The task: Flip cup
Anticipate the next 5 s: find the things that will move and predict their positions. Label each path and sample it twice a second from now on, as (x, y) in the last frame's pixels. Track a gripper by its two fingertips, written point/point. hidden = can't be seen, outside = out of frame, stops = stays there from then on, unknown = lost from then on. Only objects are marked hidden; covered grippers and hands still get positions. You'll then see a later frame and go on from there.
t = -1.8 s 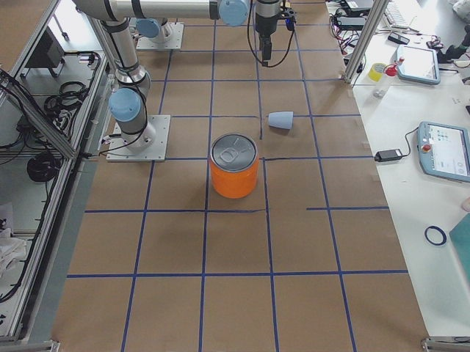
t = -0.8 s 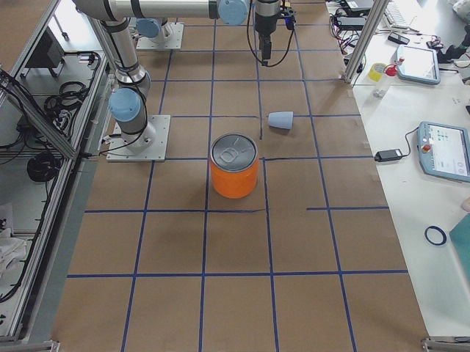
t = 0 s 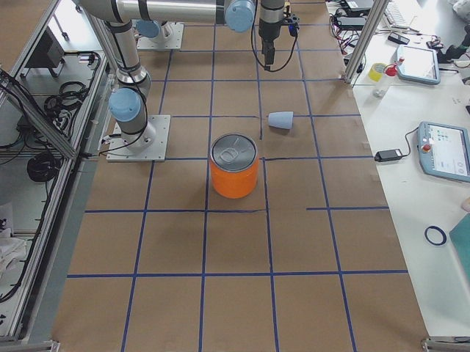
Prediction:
light blue cup: (281, 120) (281, 120) (281, 120) (281, 120) (281, 120) (280, 118) (280, 115) (278, 100) (277, 84) (275, 69) (271, 67)
robot's right gripper: (264, 55)/(267, 70) (277, 77)/(279, 92) (280, 97)/(282, 111) (279, 108)/(281, 122) (281, 115)/(282, 126) (281, 121)/(282, 124) (281, 116)/(283, 119) (279, 104)/(282, 105) (276, 85)/(280, 85) (273, 70)/(277, 70) (270, 66)/(274, 66)

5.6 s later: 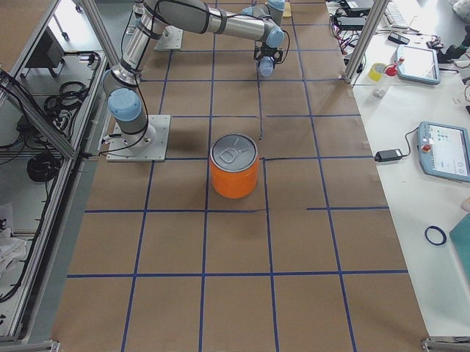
robot's left gripper: outside/(245, 1) outside/(244, 1) outside/(245, 1) outside/(245, 0) outside/(247, 3) (253, 1)/(254, 11) (259, 11)/(262, 18) (265, 22)/(268, 26) (268, 31)/(272, 32) (273, 39)/(277, 36) (268, 51)/(272, 47)
robot's right gripper: (264, 68)/(267, 69) (260, 71)/(264, 72) (254, 64)/(268, 67) (260, 58)/(277, 61) (269, 51)/(287, 56) (276, 51)/(293, 60) (285, 52)/(288, 66) (275, 52)/(271, 67) (264, 56)/(259, 71) (257, 58)/(252, 72) (255, 58)/(250, 72)

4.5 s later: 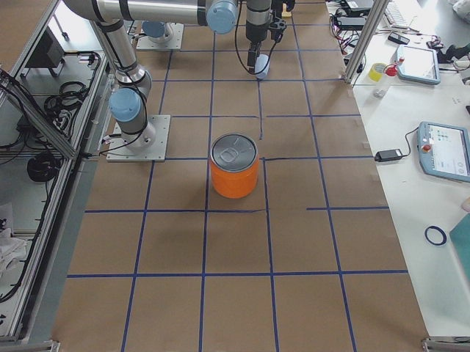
light blue cup: (261, 67) (261, 67) (261, 67) (261, 67) (265, 58) (270, 45) (276, 33) (278, 28) (278, 26) stops
robot's left gripper: (273, 40)/(277, 37) (268, 51)/(271, 47) (262, 59)/(265, 54) (260, 64)/(261, 61) (265, 61)/(265, 61) (270, 53)/(271, 53) (277, 37)/(278, 38) (285, 23)/(286, 23) (283, 25)/(284, 26) (281, 29)/(281, 30) (282, 21)/(285, 27)

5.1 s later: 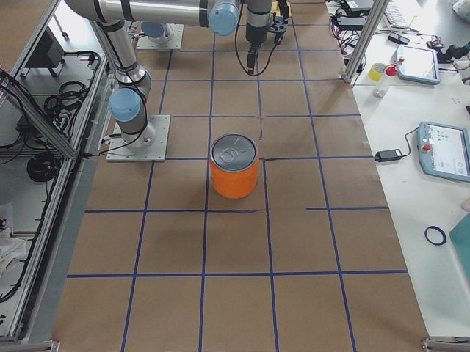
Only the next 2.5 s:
robot's left gripper: (282, 17)/(286, 24) (273, 1)/(276, 9) outside outside outside outside

